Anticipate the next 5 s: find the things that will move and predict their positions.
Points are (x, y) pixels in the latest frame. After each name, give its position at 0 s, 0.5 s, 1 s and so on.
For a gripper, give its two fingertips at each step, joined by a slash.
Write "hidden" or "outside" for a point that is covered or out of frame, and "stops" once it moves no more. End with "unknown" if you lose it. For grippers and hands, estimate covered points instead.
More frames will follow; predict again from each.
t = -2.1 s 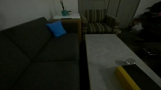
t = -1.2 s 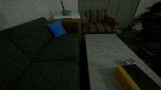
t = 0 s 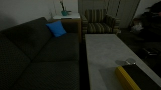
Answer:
black robot gripper: outside outside outside outside (150, 32)/(160, 33) (148, 35)/(159, 36) (144, 41)/(155, 42) (141, 47)/(152, 48) (137, 52)/(148, 53) (133, 56)/(144, 57) (132, 58)/(143, 58)

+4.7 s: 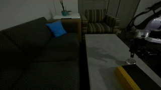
black robot gripper: (132, 58)/(143, 58) (132, 58)/(143, 58) (129, 60)/(140, 59) (131, 62)/(142, 61) (130, 63)/(140, 61) (129, 63)/(139, 61) (128, 62)/(137, 61) (127, 62)/(136, 61) (126, 61)/(135, 61) (127, 61)/(132, 61) (127, 61)/(131, 61)

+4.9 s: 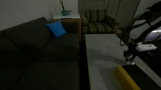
silver jar lid: (130, 61) (131, 60) (136, 63) (143, 67) (149, 70) (145, 72) (144, 73) stops
black robot gripper: (127, 61)/(131, 61) (127, 60)/(131, 60) (132, 63)/(136, 63) (137, 66)/(142, 67) (142, 69)/(147, 70) (140, 70)/(145, 72) (139, 70)/(145, 72) (136, 68)/(148, 70) (138, 67)/(152, 68) (141, 66)/(155, 65) (142, 65)/(158, 64)

